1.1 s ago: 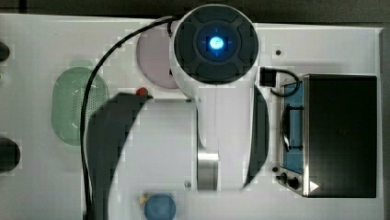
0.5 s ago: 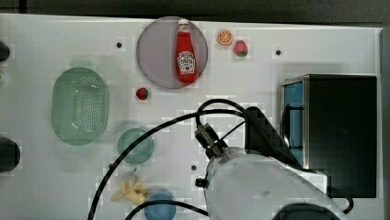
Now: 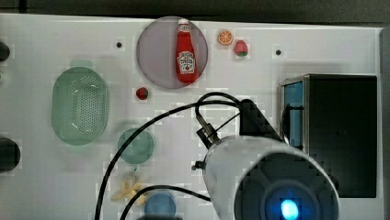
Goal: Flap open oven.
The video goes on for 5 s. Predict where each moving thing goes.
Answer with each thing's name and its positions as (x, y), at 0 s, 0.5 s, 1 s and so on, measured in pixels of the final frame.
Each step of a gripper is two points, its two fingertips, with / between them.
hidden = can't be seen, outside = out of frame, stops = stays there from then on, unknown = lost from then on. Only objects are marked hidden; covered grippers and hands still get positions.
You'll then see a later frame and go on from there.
blue oven door with black handle: (293, 127) (293, 127) (293, 127) (293, 127) (293, 127) (293, 127) (293, 127) (287, 127) (275, 126) (263, 126) (259, 126)
gripper: (224, 162)/(215, 149) (235, 156)/(227, 145) (269, 139)/(259, 132) (303, 135)/(292, 132) (306, 141)/(295, 139) (306, 136)/(296, 134) (302, 135)/(292, 133) (287, 130)/(277, 130) (265, 127)/(257, 128) (245, 128)/(237, 130) (237, 134)/(231, 134)

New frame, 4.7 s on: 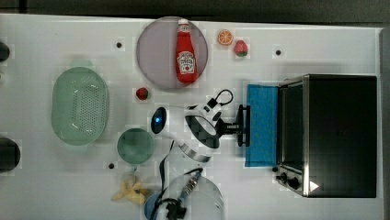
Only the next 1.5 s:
gripper: (240, 131)/(233, 132) (236, 132)/(230, 133) (232, 128)/(225, 125) (238, 113)/(230, 104)

